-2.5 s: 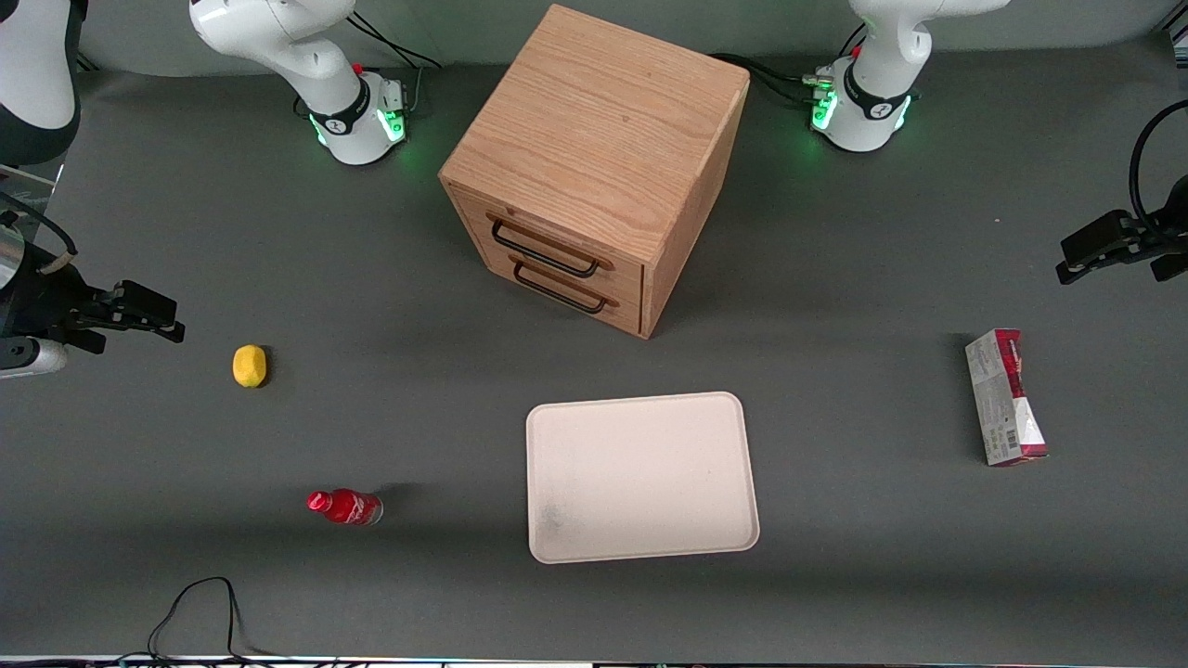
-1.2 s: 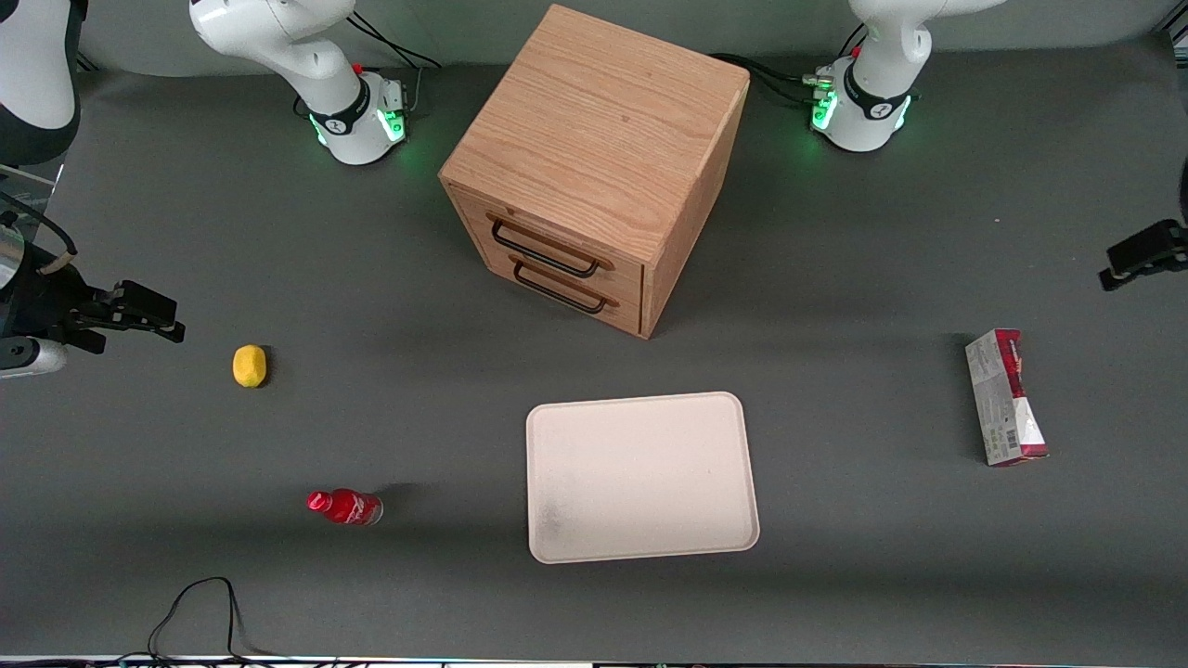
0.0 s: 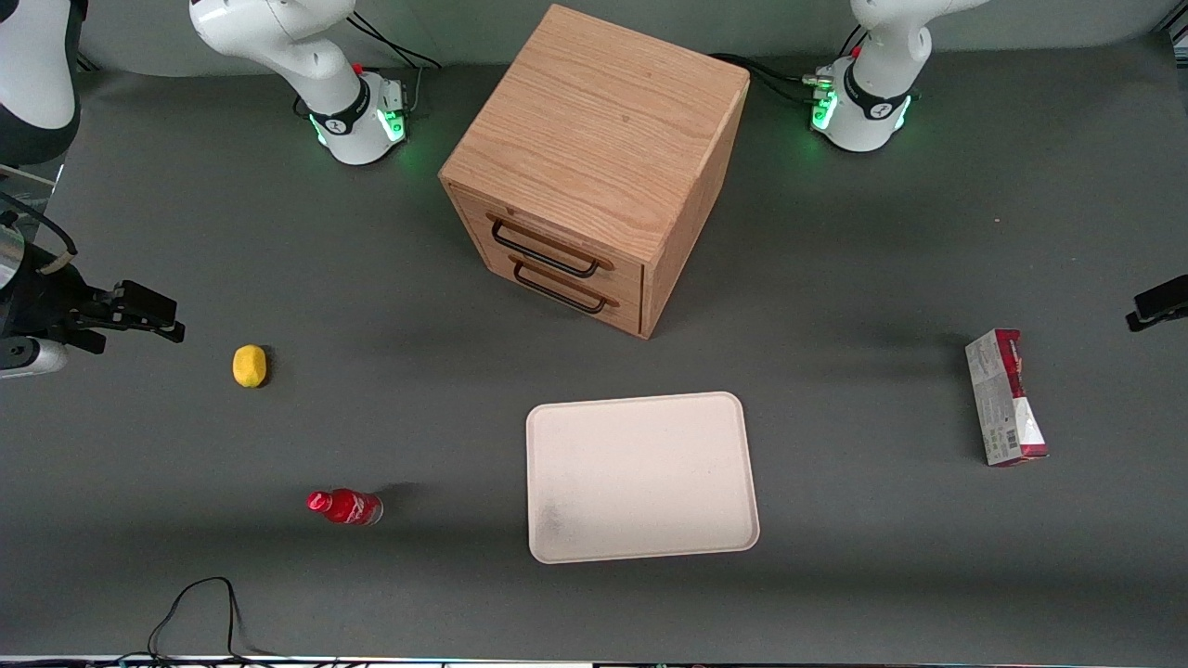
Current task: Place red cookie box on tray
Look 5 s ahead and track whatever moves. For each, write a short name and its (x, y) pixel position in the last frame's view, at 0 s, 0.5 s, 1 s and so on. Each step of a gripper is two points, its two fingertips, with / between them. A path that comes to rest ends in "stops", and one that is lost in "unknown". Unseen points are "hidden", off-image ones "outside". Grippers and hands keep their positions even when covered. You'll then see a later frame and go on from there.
red cookie box: (1004, 397) (1004, 397) (1004, 397) (1004, 397) (1007, 397) (1028, 392) (1084, 365) (1145, 319) (1079, 334) (913, 375) (806, 405)
gripper: (1132, 325)/outside (1053, 366)/(1117, 367) (1009, 398)/(1066, 398) (989, 410)/(1043, 411) (991, 408)/(1018, 409) (1013, 405)/(1016, 405) (1081, 379)/(1084, 379) (1184, 317)/(1186, 317) (1087, 346)/(1090, 346) (902, 387)/(905, 387) (771, 409)/(774, 409)

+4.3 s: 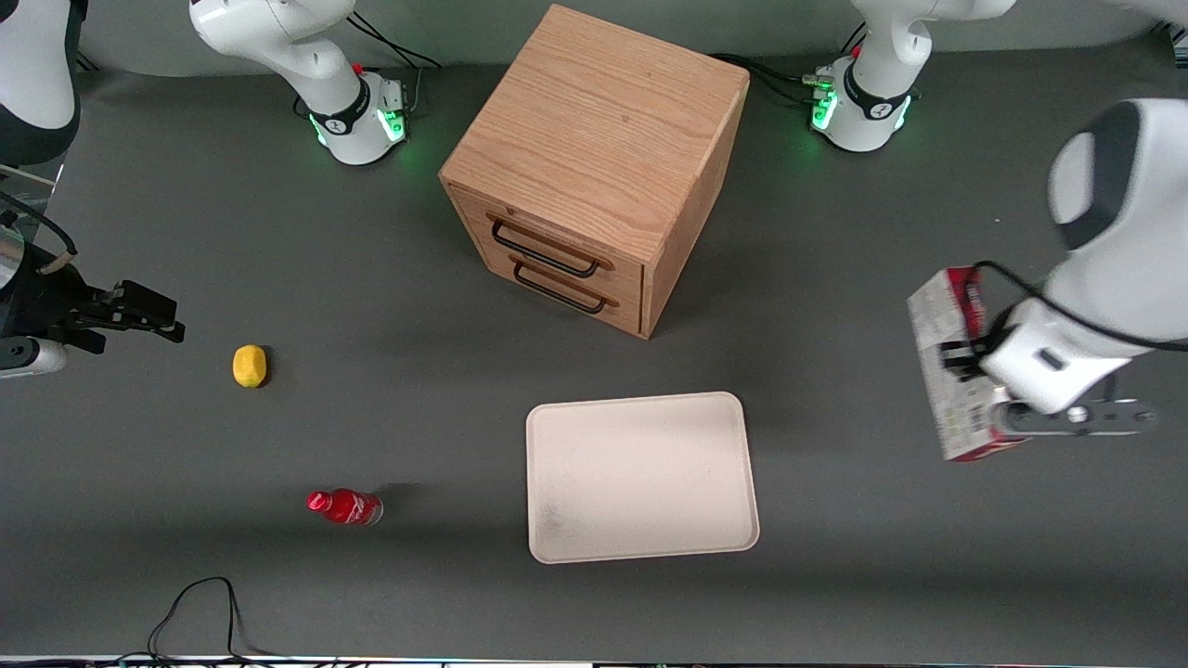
red cookie box: (965, 364) (818, 396) (785, 423) (751, 451) (735, 465) stops
gripper: (963, 374)/(967, 374) (810, 406)/(813, 406) (743, 406)/(746, 406) (731, 457)/(733, 457) (734, 469)/(736, 469) (724, 471)/(749, 469) (720, 460)/(779, 455) (756, 403)/(827, 394) (872, 394)/(950, 379) (1017, 379)/(1099, 371) (1062, 341)/(1148, 337)

